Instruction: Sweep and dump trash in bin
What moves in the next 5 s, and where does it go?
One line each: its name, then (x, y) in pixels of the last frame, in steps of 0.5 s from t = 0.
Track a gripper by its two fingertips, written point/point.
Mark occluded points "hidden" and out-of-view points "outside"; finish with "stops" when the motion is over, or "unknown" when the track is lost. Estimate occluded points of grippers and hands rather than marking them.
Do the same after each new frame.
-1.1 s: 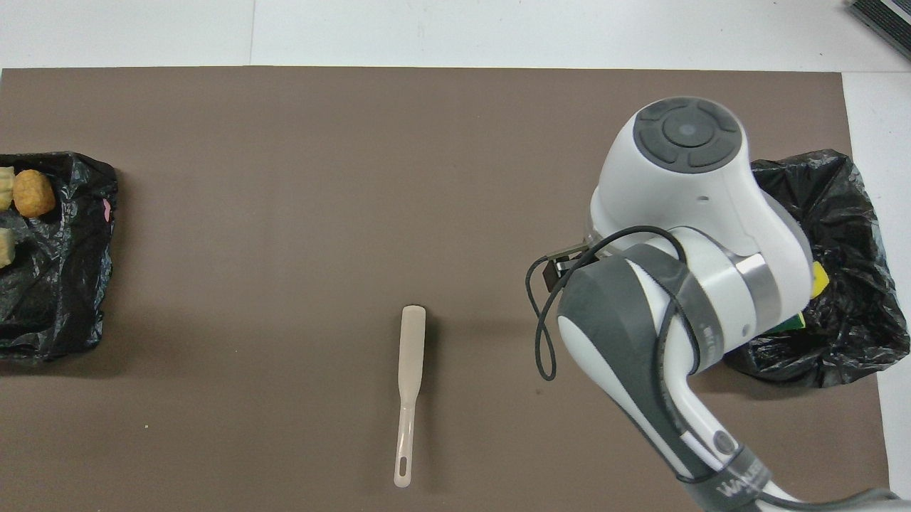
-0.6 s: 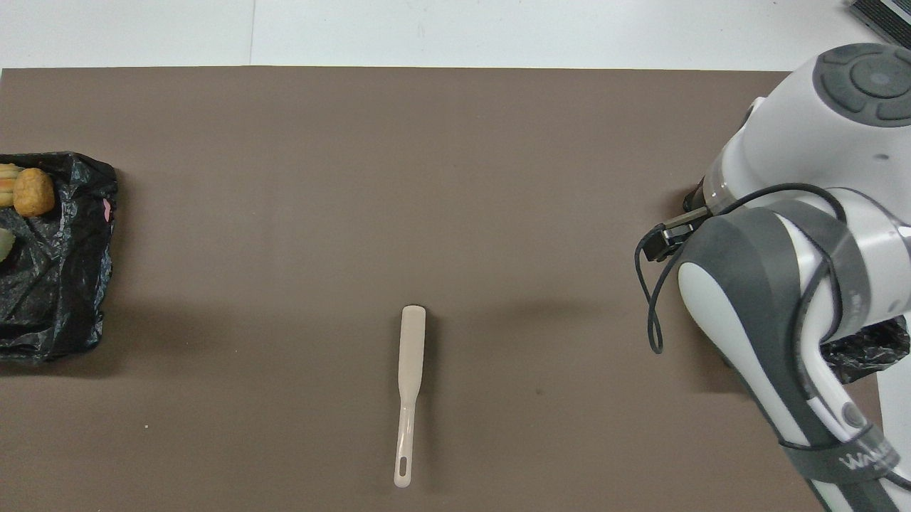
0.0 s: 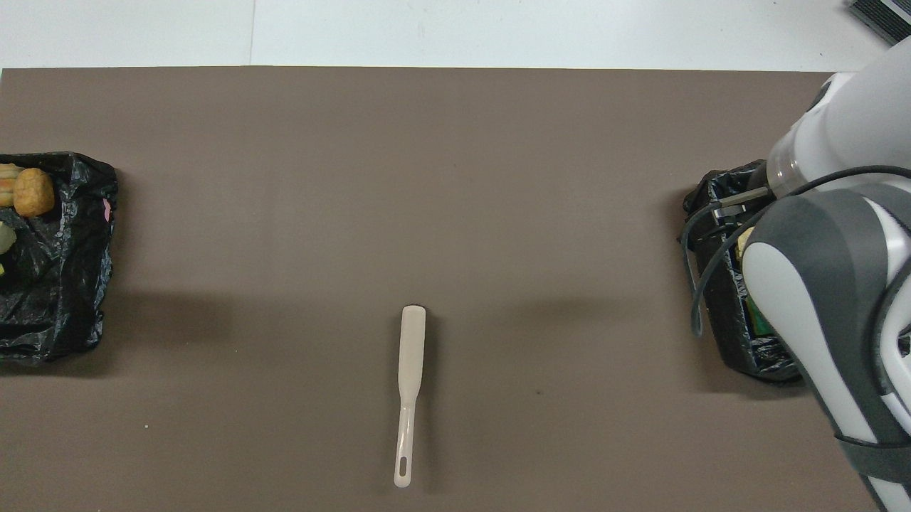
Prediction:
beige dustpan: hidden (3, 195) (129, 177) (273, 174) (369, 169) (412, 163) (420, 165) stops
robot's left gripper: outside outside outside (223, 235)/(208, 220) (345, 239)/(327, 232) (414, 228)/(395, 227) (425, 221)/(403, 221) (397, 184)/(340, 186) (255, 190)/(181, 182) (150, 247)/(61, 232) (117, 252)/(29, 242)
robot's right gripper: (773, 216)/(703, 233) (803, 215)/(731, 228) (839, 217)/(764, 224) (863, 231)/(785, 235) (854, 251)/(778, 254) stops

